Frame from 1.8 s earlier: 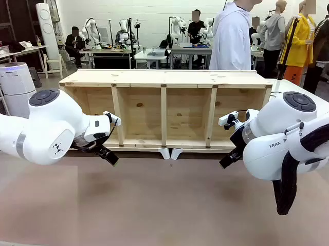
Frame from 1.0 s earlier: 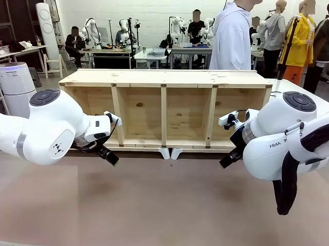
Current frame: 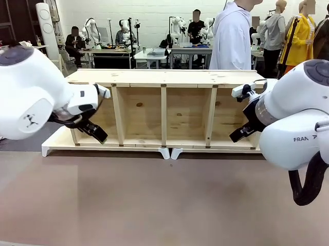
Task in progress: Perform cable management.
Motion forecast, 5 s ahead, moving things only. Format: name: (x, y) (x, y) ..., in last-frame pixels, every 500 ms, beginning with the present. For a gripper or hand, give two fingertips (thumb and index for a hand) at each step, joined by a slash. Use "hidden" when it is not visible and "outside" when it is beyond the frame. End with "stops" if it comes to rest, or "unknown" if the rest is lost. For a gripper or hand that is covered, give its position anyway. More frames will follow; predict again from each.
left gripper: (103, 142)/(106, 139) (86, 133)/(89, 129) (69, 123)/(72, 120) (56, 115)/(58, 112) stops
right gripper: (232, 140)/(232, 138) (243, 131)/(243, 131) (253, 123)/(254, 124) (262, 116)/(263, 118) stops

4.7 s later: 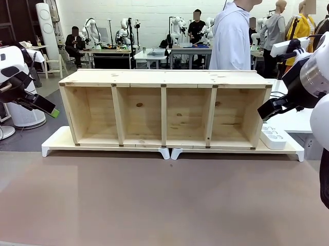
black power cord with plug: (277, 93) (277, 93) (277, 93) (277, 93) (277, 93) (271, 90) (241, 73) (213, 64) (187, 61) (181, 60) hidden
human hand on the left: outside outside outside outside outside outside (229, 64)/(231, 66) (209, 61)/(210, 65) (185, 62)/(185, 68) outside outside

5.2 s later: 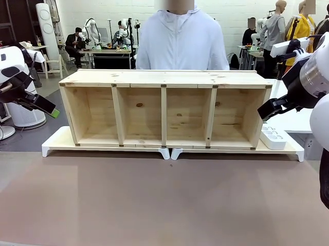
black power cord with plug: hidden hidden hidden hidden hidden hidden (129, 155) (128, 159) (126, 164) (125, 169) (125, 171)

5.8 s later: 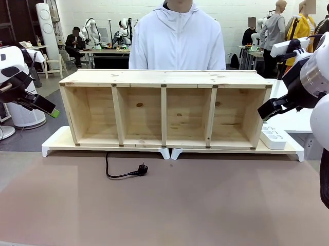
right gripper: (261, 116)/(263, 119) (238, 117)/(241, 120) (215, 123)/(217, 124) (189, 136)/(191, 134) (164, 148)/(166, 144) (147, 158)/(148, 151) (139, 162)/(141, 154) (135, 163)/(137, 154) (134, 163)/(136, 154) (134, 167)/(137, 158) (135, 175)/(138, 165)

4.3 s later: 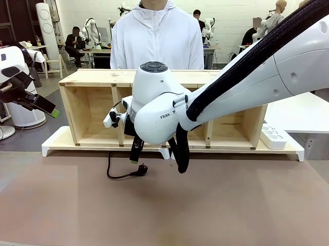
right gripper: (134, 163)/(136, 154) (135, 174)/(138, 163) (136, 178)/(138, 166) (135, 180)/(137, 168) (136, 179)/(138, 168) (138, 178)/(139, 168) (137, 176)/(139, 171) (137, 175)/(138, 172) stops

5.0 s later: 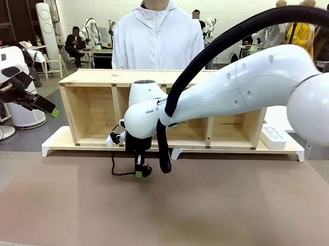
black power cord with plug: (130, 172) (137, 171) (147, 176) (146, 178) (145, 180) (159, 180) (190, 170) (211, 152) (227, 148) (239, 146) (247, 143)
right gripper: (138, 177)/(139, 173) (143, 177)/(144, 174) (151, 185)/(152, 181) (154, 188)/(155, 184) (157, 191)/(158, 187) (175, 194)/(177, 190) (210, 186)/(211, 182) (236, 163)/(237, 160) (263, 156)/(265, 153) (286, 152)/(287, 149) (299, 146)/(300, 143)

